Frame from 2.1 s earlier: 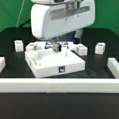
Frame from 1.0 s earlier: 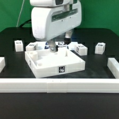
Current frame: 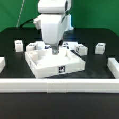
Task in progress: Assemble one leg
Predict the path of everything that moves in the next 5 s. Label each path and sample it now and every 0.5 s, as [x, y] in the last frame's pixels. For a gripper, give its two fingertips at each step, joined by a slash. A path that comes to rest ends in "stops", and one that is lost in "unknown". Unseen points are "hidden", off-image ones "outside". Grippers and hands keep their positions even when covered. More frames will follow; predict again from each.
white square tabletop: [53, 62] [53, 62] [53, 62] [53, 62] [53, 62] [53, 62] [53, 62] [52, 62] [57, 63] [71, 65] [85, 67]
robot gripper: [55, 54]/[60, 45] [56, 55]/[55, 46] [55, 56]/[53, 47] [55, 56]/[50, 47] [51, 56]/[46, 47] [45, 57]/[41, 49] [44, 55]/[43, 52] [44, 54]/[43, 52] [49, 55]/[49, 52] [64, 57]/[63, 55] [78, 59]/[78, 57]

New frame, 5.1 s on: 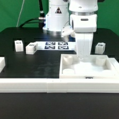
robot gripper: [81, 60]/[81, 57] [81, 62]/[80, 55] [81, 62]/[80, 53] [80, 55]/[80, 46] [80, 48]/[81, 39] [76, 44]/[87, 38] [76, 42]/[96, 40] [82, 41]/[104, 41] [83, 40]/[105, 42] [85, 40]/[106, 42] [87, 40]/[107, 42]

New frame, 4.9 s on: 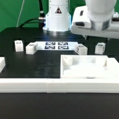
white table leg: [100, 48] [100, 48] [100, 48] [100, 48] [99, 47] [99, 43] [100, 38] [101, 40] [101, 37] [106, 37] [107, 39]
robot gripper: [87, 40]/[107, 42] [89, 42]/[110, 44] [89, 45]/[109, 47] [92, 46]/[106, 47] [94, 45]/[104, 46] [94, 42]/[104, 43] [95, 37]/[106, 38] [95, 38]/[107, 38] [95, 36]/[108, 34] [99, 36]/[111, 34] [99, 37]/[112, 35]

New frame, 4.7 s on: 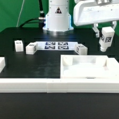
white table leg: [107, 38] [106, 39] [111, 41] [113, 50] [113, 55] [111, 57] [112, 60] [112, 61] stops
robot gripper: [100, 37]/[112, 35] [99, 38]/[112, 36] [103, 40]/[116, 37] [106, 48]/[118, 46] [105, 53]/[118, 51] [103, 55]/[118, 53] [104, 58]/[118, 56] [104, 60]/[118, 58] [99, 61]/[118, 58] [98, 57]/[118, 55] [99, 57]/[118, 53]

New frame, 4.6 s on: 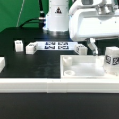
robot gripper: [98, 56]/[118, 54] [99, 58]/[118, 53] [100, 59]/[118, 53] [104, 60]/[118, 54] [107, 59]/[118, 55] [105, 59]/[118, 58] [105, 57]/[118, 60] [103, 56]/[118, 63] [100, 57]/[118, 61] [100, 58]/[118, 58] [103, 59]/[118, 56]

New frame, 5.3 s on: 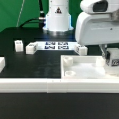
robot gripper: [106, 59]/[118, 57] [106, 58]/[118, 59] [106, 56]/[118, 61] [104, 55]/[118, 63] [101, 55]/[118, 62] [99, 58]/[118, 59] [101, 59]/[118, 58] [105, 59]/[118, 58] [104, 58]/[118, 60] [104, 57]/[117, 62] [103, 57]/[117, 63]

